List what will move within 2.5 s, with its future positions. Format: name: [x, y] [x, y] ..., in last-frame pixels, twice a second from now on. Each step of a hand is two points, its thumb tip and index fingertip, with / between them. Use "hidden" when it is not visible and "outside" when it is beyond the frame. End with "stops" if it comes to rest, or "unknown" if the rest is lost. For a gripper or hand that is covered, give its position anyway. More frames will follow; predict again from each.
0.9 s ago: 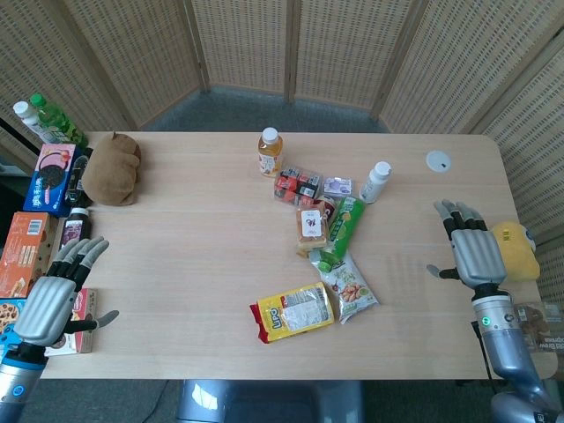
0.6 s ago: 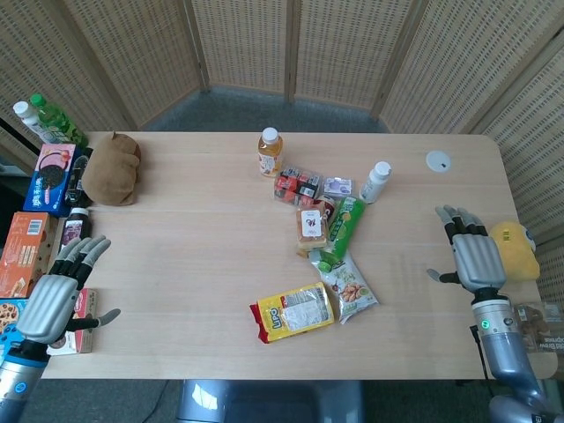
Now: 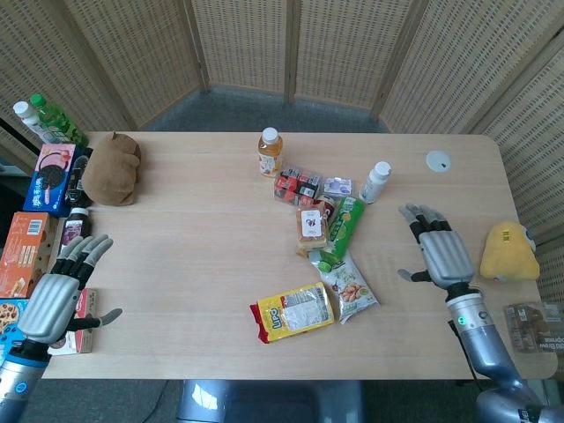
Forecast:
packaged bread with white label: [311, 227] [311, 227] [311, 227] [308, 226] [314, 221] [329, 185]
left robot hand: [122, 310]/[113, 241] [117, 312]/[107, 242] [114, 312]/[103, 243] [108, 312]/[95, 243] stops
right robot hand: [398, 271]/[399, 208] [347, 265]/[325, 203] [324, 256]/[303, 204] [317, 248]/[305, 206] [323, 241]/[311, 197] [331, 211]/[322, 160]

